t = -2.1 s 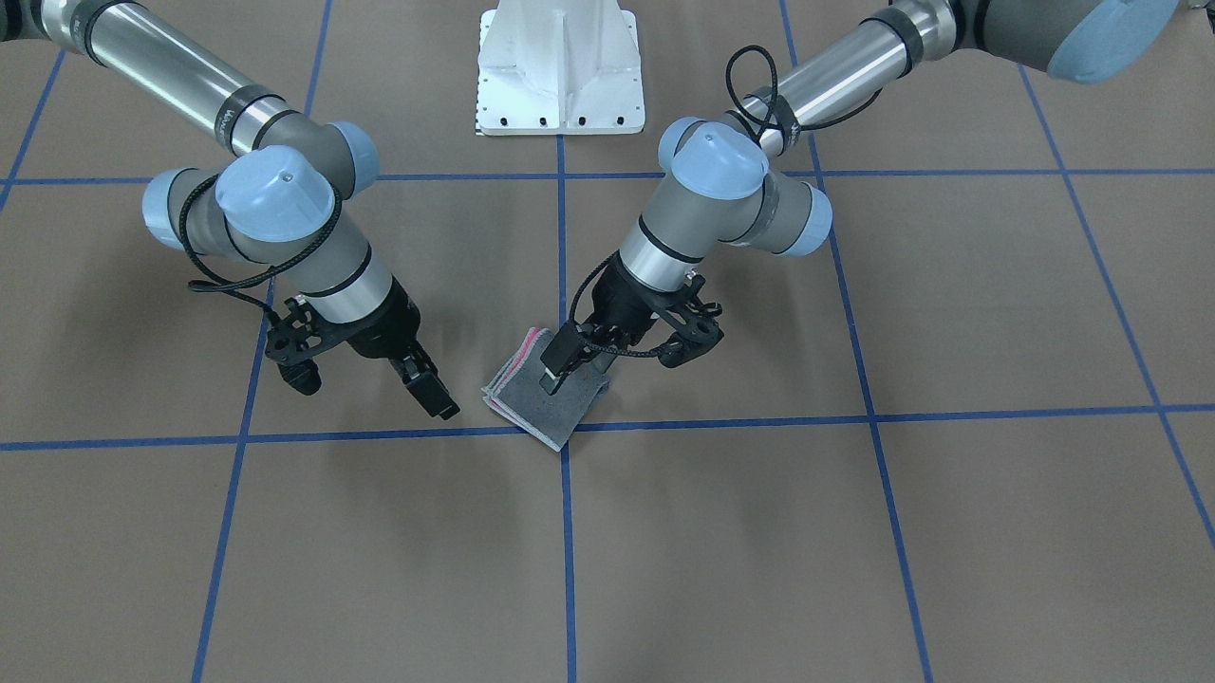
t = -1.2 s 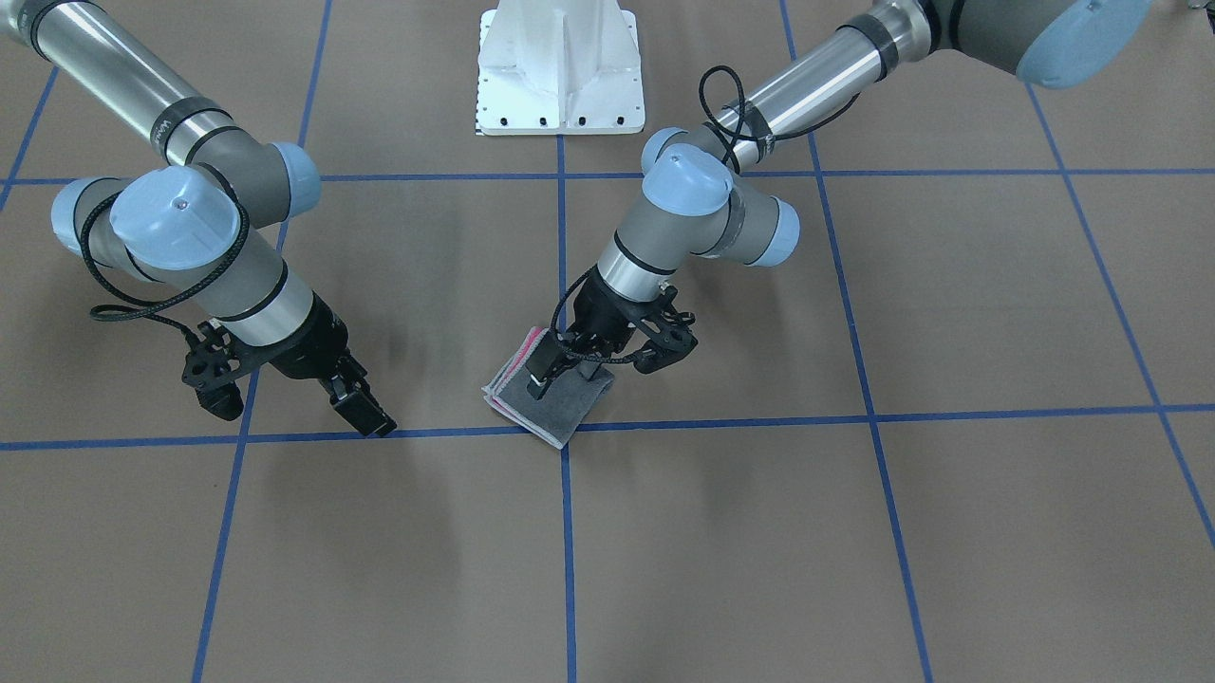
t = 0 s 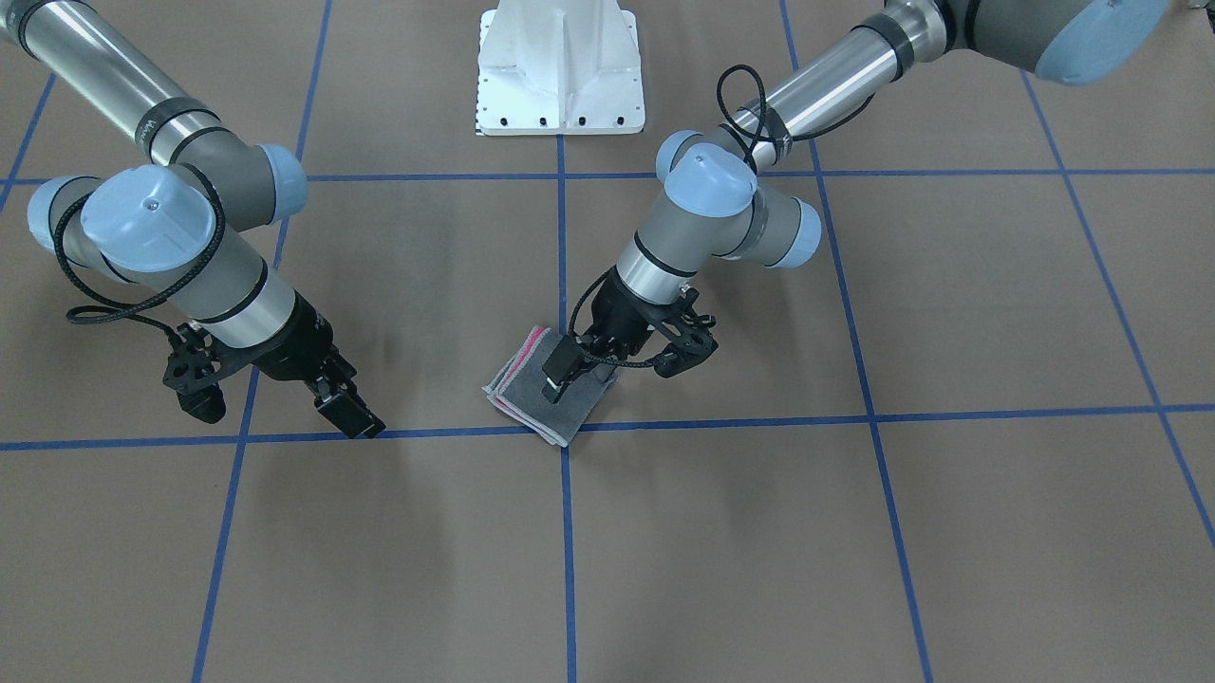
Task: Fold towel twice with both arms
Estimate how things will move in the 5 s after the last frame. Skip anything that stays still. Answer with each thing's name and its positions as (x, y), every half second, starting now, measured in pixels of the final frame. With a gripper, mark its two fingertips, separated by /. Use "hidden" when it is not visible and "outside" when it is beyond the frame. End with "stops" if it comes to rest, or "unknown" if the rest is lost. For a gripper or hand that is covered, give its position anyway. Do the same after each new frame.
robot's left gripper: (595, 383)/(548, 401) (609, 393)/(564, 414) (608, 397)/(562, 417) (587, 388)/(540, 407) (555, 355)/(510, 373) (548, 341)/(502, 358) (551, 340)/(505, 356) (554, 332)/(508, 347) (598, 328)/(554, 342) (811, 354)/(767, 362) (1081, 359)/(1017, 355)
robot's right gripper: (379, 431)/(351, 380) (377, 430)/(349, 380) (376, 431)/(348, 380) (352, 435)/(325, 383) (336, 437)/(309, 385) (330, 432)/(303, 380) (328, 432)/(301, 381) (327, 433)/(298, 382) (306, 443)/(278, 391) (206, 451)/(170, 406) (54, 423)/outside

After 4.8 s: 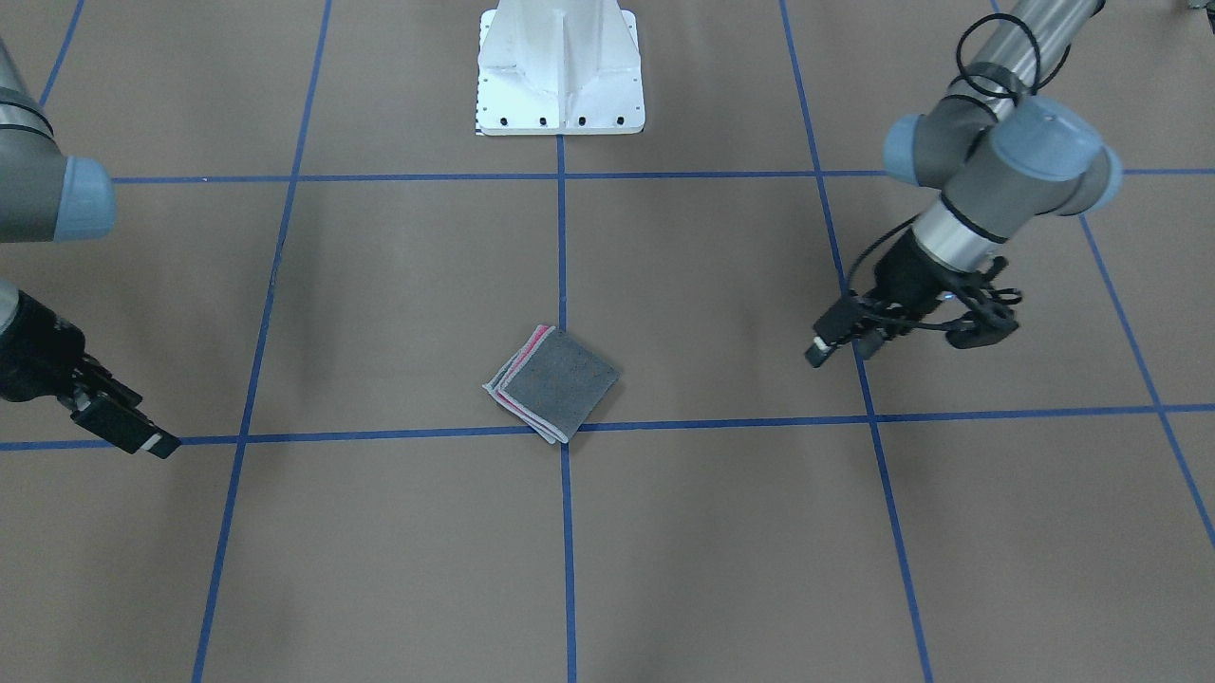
robot's left gripper: (1013, 362)/(956, 362) (1179, 345)/(1105, 338) outside/(1155, 304) outside/(1208, 280) outside outside outside outside outside outside outside
robot's right gripper: (95, 437)/(43, 411) outside outside outside outside outside outside outside outside outside outside

